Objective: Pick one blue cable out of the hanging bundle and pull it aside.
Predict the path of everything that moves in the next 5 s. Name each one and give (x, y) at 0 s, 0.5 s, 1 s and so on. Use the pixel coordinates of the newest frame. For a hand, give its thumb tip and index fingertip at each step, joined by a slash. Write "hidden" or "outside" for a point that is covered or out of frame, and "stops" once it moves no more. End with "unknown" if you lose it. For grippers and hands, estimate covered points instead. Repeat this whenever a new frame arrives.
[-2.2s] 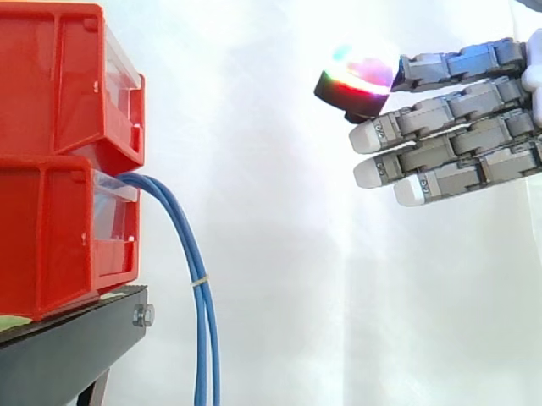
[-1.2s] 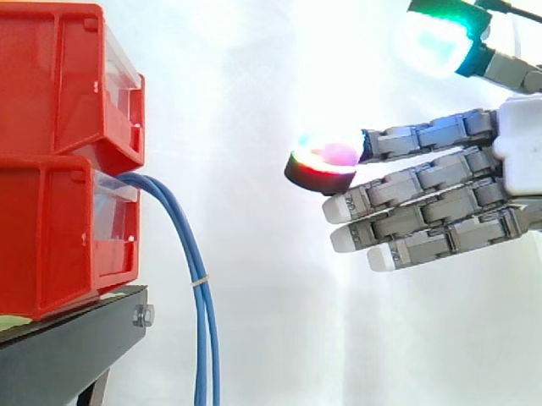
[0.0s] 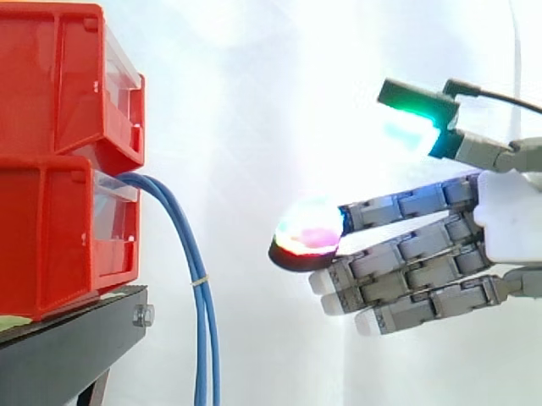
blue cable: (196, 269) (196, 269) (196, 269) (198, 268) (198, 267) (201, 266) (206, 266) (210, 264) (226, 259) (260, 244) (297, 219)
blue cable: (199, 267) (199, 267) (199, 267) (200, 267) (200, 265) (203, 265) (208, 264) (213, 262) (229, 257) (261, 241) (292, 206)
blue cable: (193, 271) (193, 271) (193, 271) (194, 271) (192, 269) (195, 270) (202, 270) (206, 267) (222, 262) (259, 249) (295, 220)
five-fingered robot hand: (368, 124)/(279, 234) (320, 172)/(232, 281) (259, 235)/(164, 344) (228, 237)/(123, 349) (214, 211)/(95, 327) (212, 222)/(100, 343) (225, 262)/(131, 381) (216, 247)/(141, 344) (223, 232)/(162, 314) (242, 221)/(186, 266) (267, 164)/(218, 225)

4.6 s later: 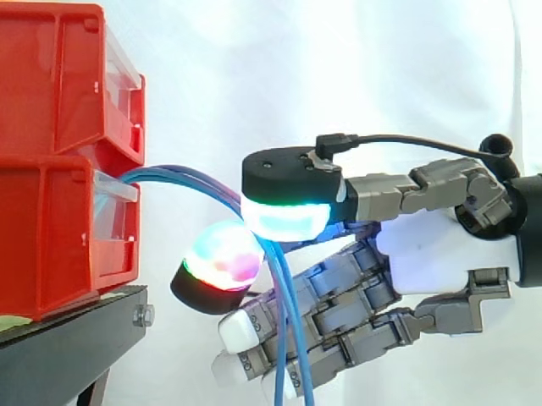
blue cable: (268, 241) (305, 213) (301, 198) (297, 182) (313, 174) (307, 178) (308, 166) (310, 174) (312, 183) (318, 185) (323, 182)
blue cable: (268, 237) (298, 198) (296, 186) (293, 173) (305, 169) (302, 171) (302, 154) (304, 164) (306, 174) (311, 177) (317, 175)
blue cable: (267, 245) (302, 214) (298, 198) (295, 182) (312, 173) (305, 178) (305, 165) (308, 174) (311, 183) (316, 184) (321, 181)
five-fingered robot hand: (246, 218)/(191, 255) (273, 151)/(225, 217) (272, 151)/(229, 199) (271, 151)/(233, 181) (276, 124)/(236, 167) (263, 135)/(238, 179) (286, 176)/(238, 156) (282, 164)/(243, 169) (278, 153)/(248, 182) (279, 132)/(251, 187) (286, 116)/(253, 184)

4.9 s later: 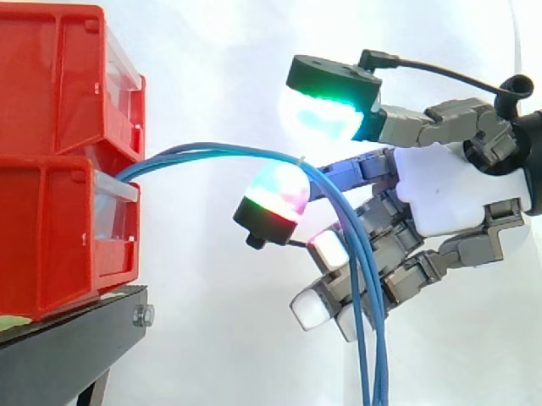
blue cable: (324, 183) (322, 177) (326, 173) (336, 164) (341, 151) (345, 151) (343, 155) (341, 160) (340, 180) (329, 198) (333, 190)
blue cable: (317, 176) (316, 170) (320, 165) (330, 158) (279, 186) (195, 246) (195, 249) (196, 252) (194, 257) (188, 260) (185, 259)
blue cable: (322, 182) (320, 177) (323, 174) (332, 165) (338, 151) (323, 163) (278, 201) (233, 240) (250, 246) (240, 250) (242, 251)
five-fingered robot hand: (284, 110)/(253, 185) (295, 141)/(254, 178) (294, 147)/(258, 174) (289, 122)/(271, 166) (305, 112)/(280, 153) (309, 108)/(282, 154) (302, 99)/(283, 162) (294, 91)/(285, 169) (292, 112)/(290, 195) (298, 171)/(290, 217) (292, 136)/(283, 205)

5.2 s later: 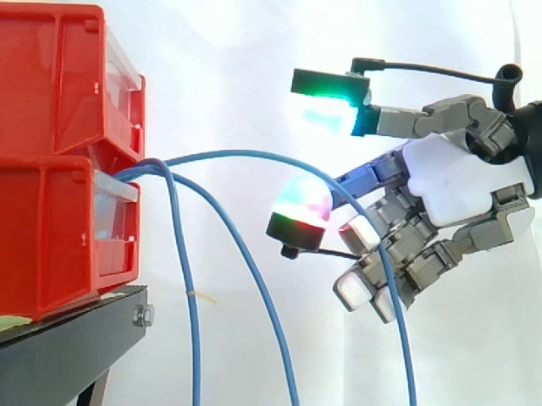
blue cable: (335, 185) (337, 184) (340, 175) (348, 159) (357, 152) (353, 174) (330, 210) (307, 230) (303, 236) stops
blue cable: (245, 251) (243, 251) (243, 251) (242, 251) (241, 251) (240, 252) (234, 256) (222, 261) stops
five-fingered robot hand: (289, 113)/(280, 198) (301, 121)/(278, 195) (299, 138)/(275, 182) (297, 115)/(278, 165) (297, 106)/(281, 155) (304, 141)/(287, 184) (311, 195)/(288, 235) (308, 224)/(277, 260) (308, 232)/(275, 267) stops

